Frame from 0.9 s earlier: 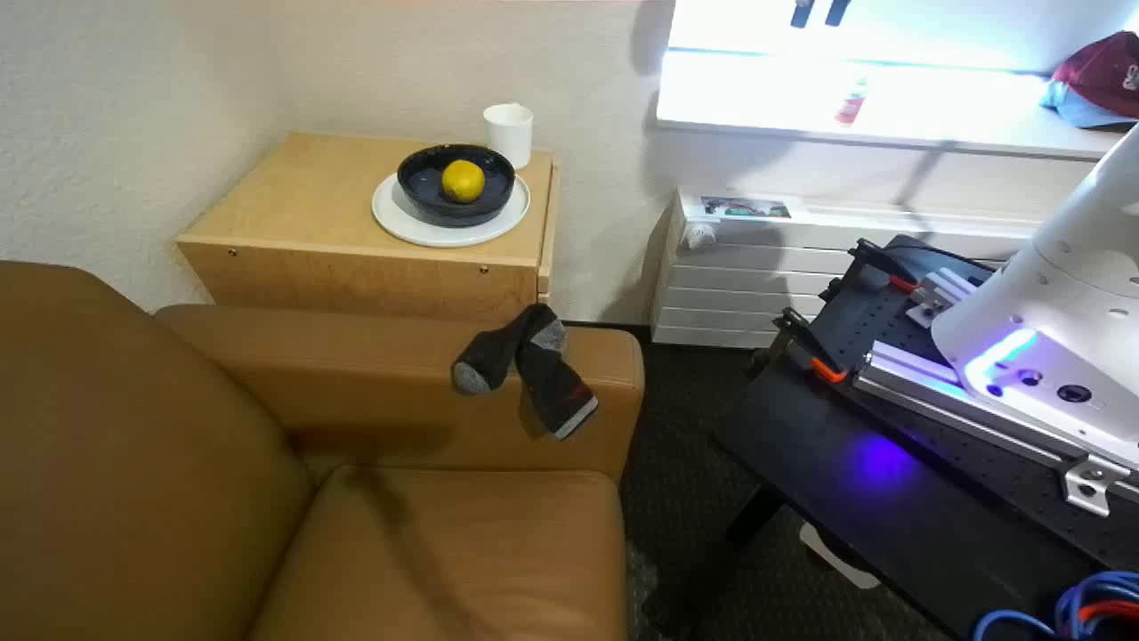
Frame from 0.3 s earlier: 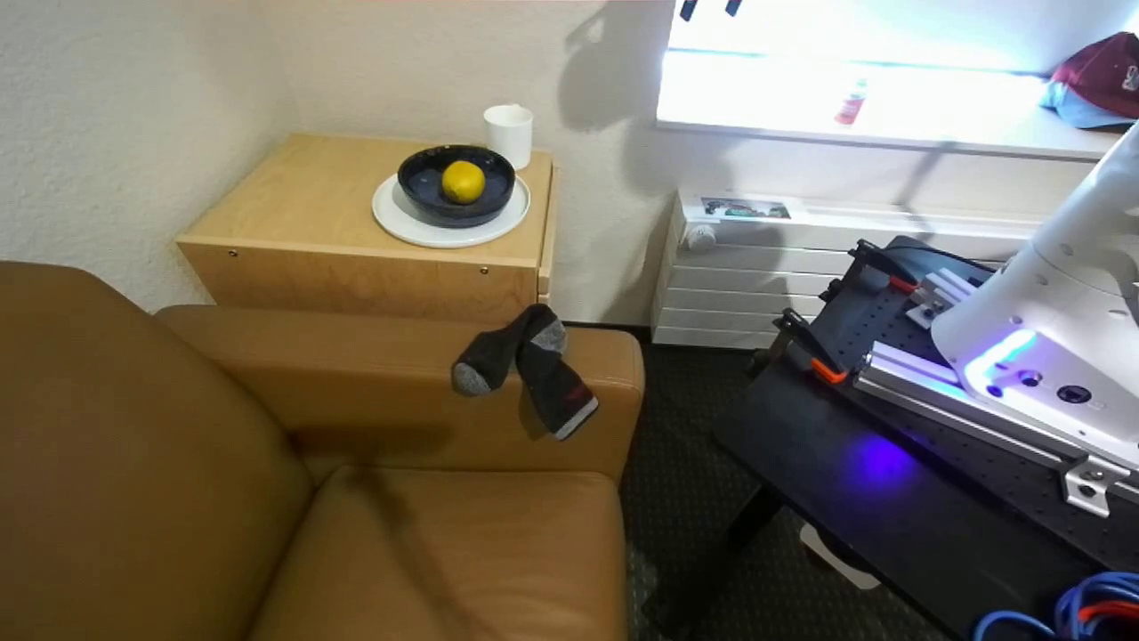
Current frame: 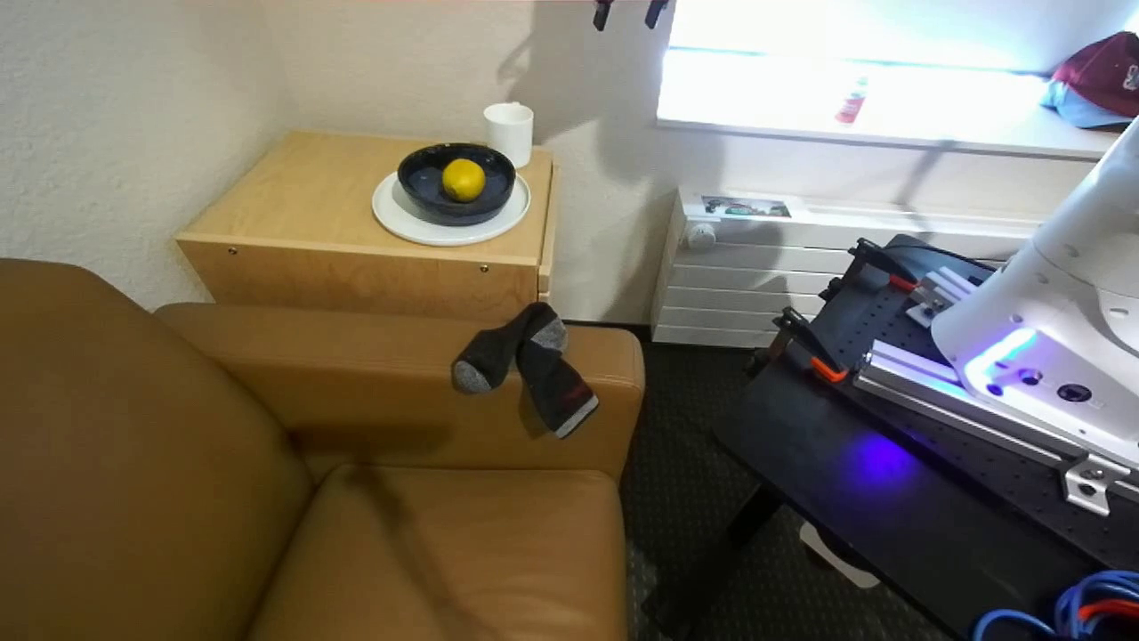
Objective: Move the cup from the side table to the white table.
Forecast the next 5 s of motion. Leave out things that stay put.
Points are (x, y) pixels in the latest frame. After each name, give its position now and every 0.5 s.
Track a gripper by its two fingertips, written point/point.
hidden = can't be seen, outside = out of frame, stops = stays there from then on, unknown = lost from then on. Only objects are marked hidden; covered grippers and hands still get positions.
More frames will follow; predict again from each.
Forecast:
gripper: (647, 24)/(601, 27) (624, 43)/(575, 38) (576, 74)/(524, 57) (572, 88)/(522, 68) (554, 103)/(515, 78) (553, 117)/(514, 93) (553, 138)/(515, 116) (555, 149)/(517, 128) (547, 151)/(522, 137) (536, 146)/(531, 144) (542, 127)/(540, 126)

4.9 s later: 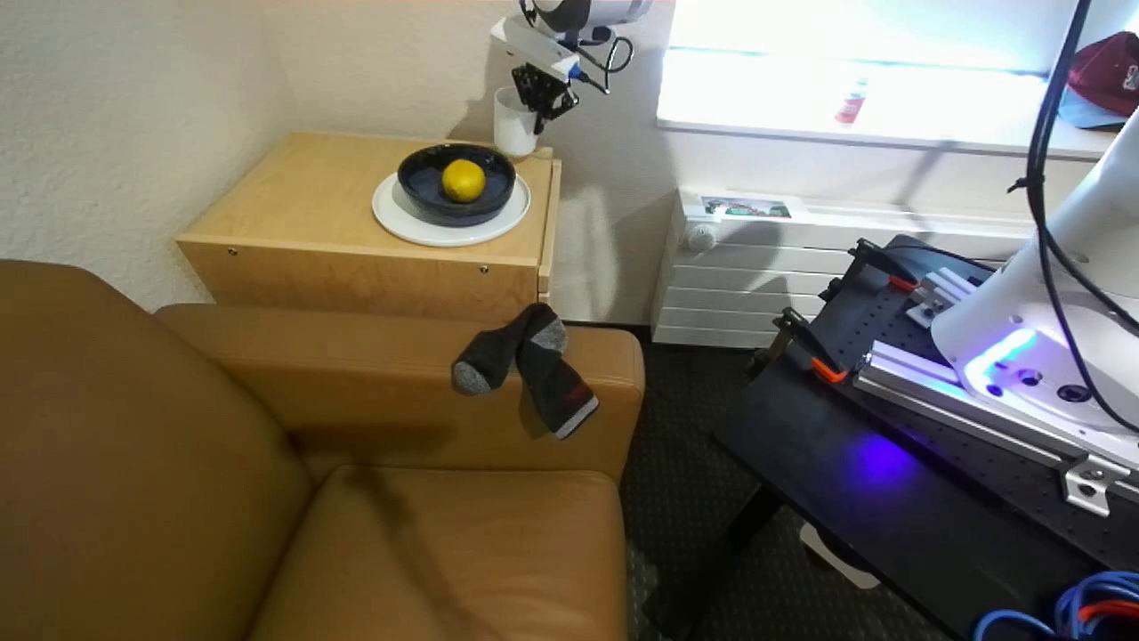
white cup: (516, 121) (587, 112) (676, 116) (721, 116) (774, 96) (775, 81) (764, 74) (756, 72) (750, 80) stops
gripper: (537, 132)/(535, 131) (609, 118)/(607, 117) (715, 121)/(713, 120) (741, 123)/(739, 122) (797, 95)/(795, 94) (786, 86)/(785, 85) (766, 65)/(766, 64) (764, 73)/(764, 73) (755, 88)/(755, 87) stops

